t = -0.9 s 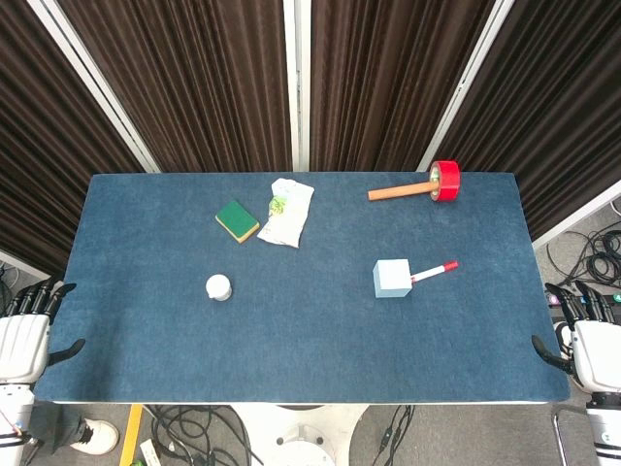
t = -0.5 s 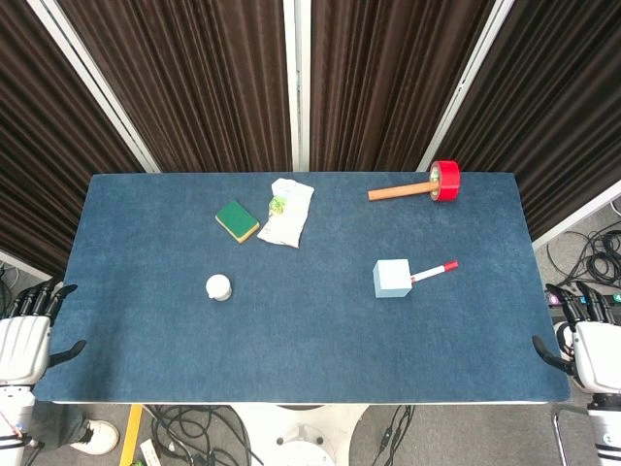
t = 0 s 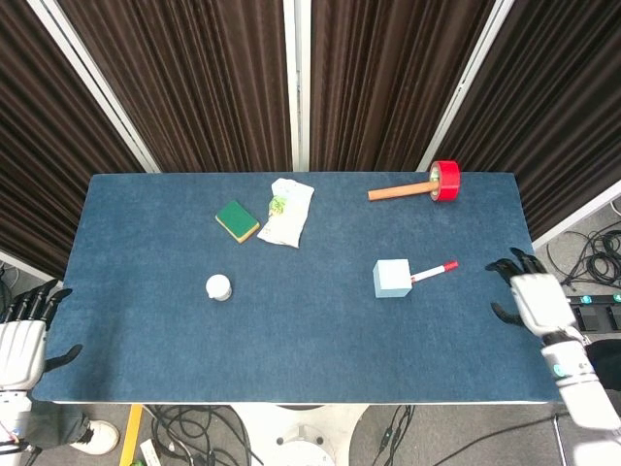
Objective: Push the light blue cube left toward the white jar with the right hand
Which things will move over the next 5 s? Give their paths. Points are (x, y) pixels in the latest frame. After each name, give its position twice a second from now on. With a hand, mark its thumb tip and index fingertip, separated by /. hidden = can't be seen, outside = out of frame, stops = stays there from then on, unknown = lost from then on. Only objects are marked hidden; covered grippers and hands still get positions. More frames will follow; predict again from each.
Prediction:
light blue cube: (392, 278) (392, 278) (392, 278) (392, 278) (391, 278) (391, 278) (368, 277) (338, 276) (324, 276) (311, 277) (281, 279)
white marker with red cap: (434, 272) (434, 272) (434, 272) (434, 272) (434, 271) (437, 275) (410, 275) (382, 276) (368, 275) (351, 272) (322, 272)
left robot hand: (81, 346)/(71, 290) (77, 349)/(67, 293) (75, 350)/(65, 295) (75, 350)/(65, 295) (75, 350)/(65, 295) (78, 350)/(68, 294) (75, 351)/(65, 296) (73, 352)/(63, 297) (72, 354)/(61, 299) stops
right robot hand: (492, 304)/(486, 268) (459, 285)/(452, 258) (437, 277)/(428, 255) (435, 275)/(426, 256) (436, 273)/(429, 257) (444, 276)/(438, 260) (416, 276)/(409, 259) (390, 276)/(383, 260) (376, 275)/(369, 258) (359, 272)/(352, 256) (331, 272)/(323, 256)

